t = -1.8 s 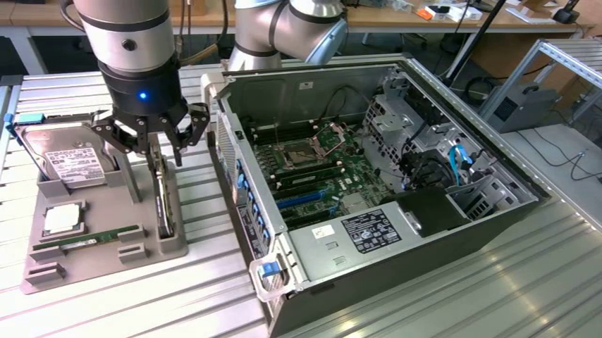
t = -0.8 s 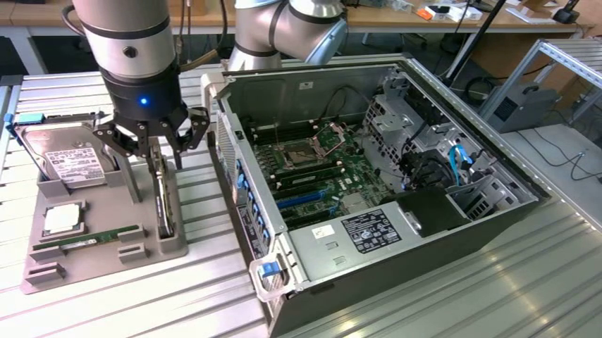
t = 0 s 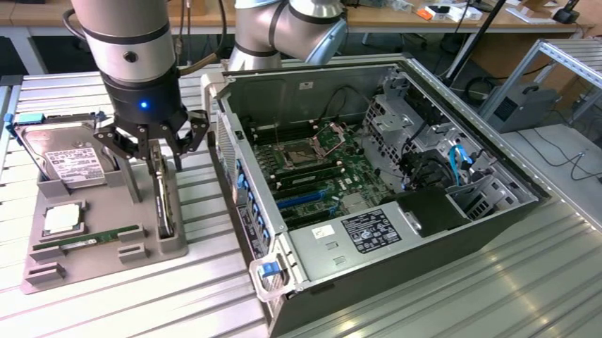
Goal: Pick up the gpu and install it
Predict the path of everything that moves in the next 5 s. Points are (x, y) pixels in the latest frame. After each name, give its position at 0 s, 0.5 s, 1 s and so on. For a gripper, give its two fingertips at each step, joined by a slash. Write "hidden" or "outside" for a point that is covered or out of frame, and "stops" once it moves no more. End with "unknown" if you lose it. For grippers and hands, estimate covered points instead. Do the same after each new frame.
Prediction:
robot gripper: (153, 175)/(179, 170) (153, 176)/(179, 171) (153, 178)/(179, 173) (152, 179)/(179, 174) (152, 180)/(179, 176) (149, 184)/(175, 180) (148, 188)/(173, 184) (149, 193)/(174, 189) (149, 193)/(173, 190) (150, 194)/(171, 190) (152, 194)/(167, 192)

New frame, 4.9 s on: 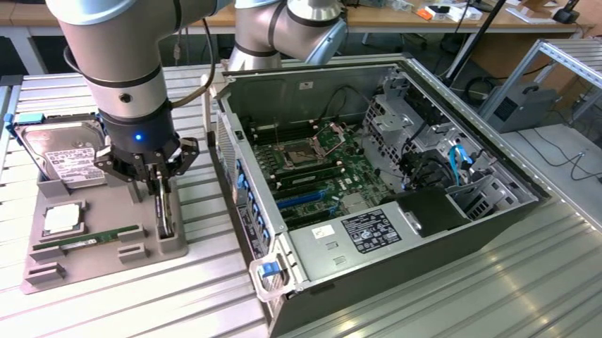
graphics card: (162, 194) (162, 194) (161, 194) (161, 192) (160, 189) (160, 187) (159, 184) (158, 182) (158, 179) (157, 176) (156, 173)
robot gripper: (152, 194)/(167, 192) (152, 194)/(167, 192) (152, 193)/(167, 190) (151, 191)/(167, 188) (151, 189)/(167, 186) (150, 186)/(166, 183) (150, 183)/(166, 180) (148, 180)/(165, 177) (147, 177)/(164, 174) (146, 174)/(164, 171) (145, 171)/(163, 168)

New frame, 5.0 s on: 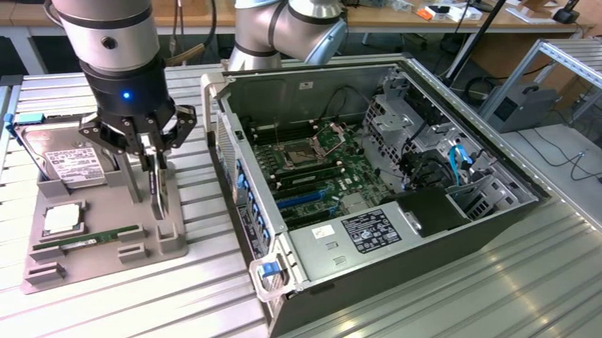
graphics card: (156, 173) (155, 171) (155, 168) (154, 165) (153, 163) (153, 161) (152, 158) (151, 156) (151, 154) stops
robot gripper: (145, 171)/(163, 168) (144, 168)/(162, 165) (144, 166)/(161, 163) (143, 163)/(161, 161) (142, 161)/(160, 158) (141, 158)/(160, 155) (141, 156)/(159, 153) (140, 153)/(159, 150) (139, 151)/(158, 148) stops

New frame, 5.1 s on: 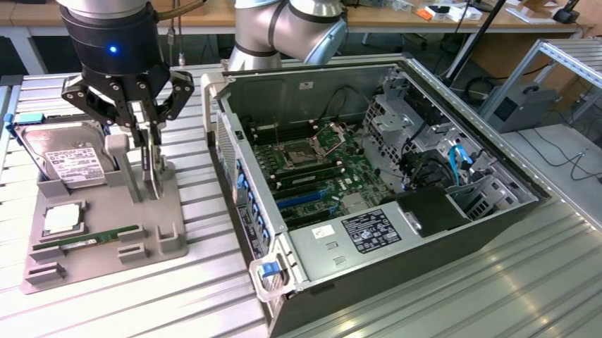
graphics card: (150, 150) (150, 148) (149, 146) (149, 145) (149, 143) (148, 142) (148, 141) (147, 140) (147, 138) stops
robot gripper: (138, 146)/(157, 144) (138, 144)/(157, 142) (137, 142)/(157, 140) (136, 141)/(156, 138) (136, 140)/(156, 137) (135, 138)/(156, 136) (135, 137)/(155, 134) (134, 135)/(155, 133) (134, 134)/(154, 131) stops

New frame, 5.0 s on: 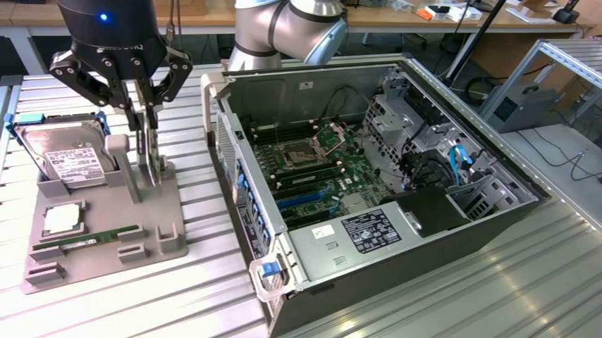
graphics card: (146, 134) (146, 133) (145, 131) (145, 130) (145, 129) (144, 127) (144, 126) (143, 124) (142, 123) stops
robot gripper: (133, 131)/(154, 128) (132, 129)/(154, 126) (132, 127)/(153, 124) (132, 126)/(153, 123) (132, 124)/(152, 121) (131, 122)/(152, 120) (131, 121)/(151, 118) (130, 119)/(151, 116) (129, 117)/(151, 114) stops

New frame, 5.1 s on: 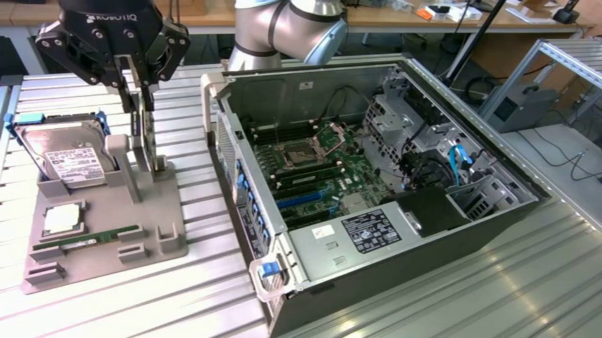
graphics card: (141, 119) (141, 118) (140, 116) (140, 115) (140, 114) (139, 113) (139, 111) (138, 109) (138, 108) stops
robot gripper: (128, 113)/(150, 110) (128, 111)/(150, 108) (127, 110)/(150, 107) (127, 109)/(149, 106) (127, 107)/(149, 105) (126, 106)/(149, 104) (126, 105)/(148, 102) (125, 103)/(148, 100) (124, 101)/(147, 98) stops

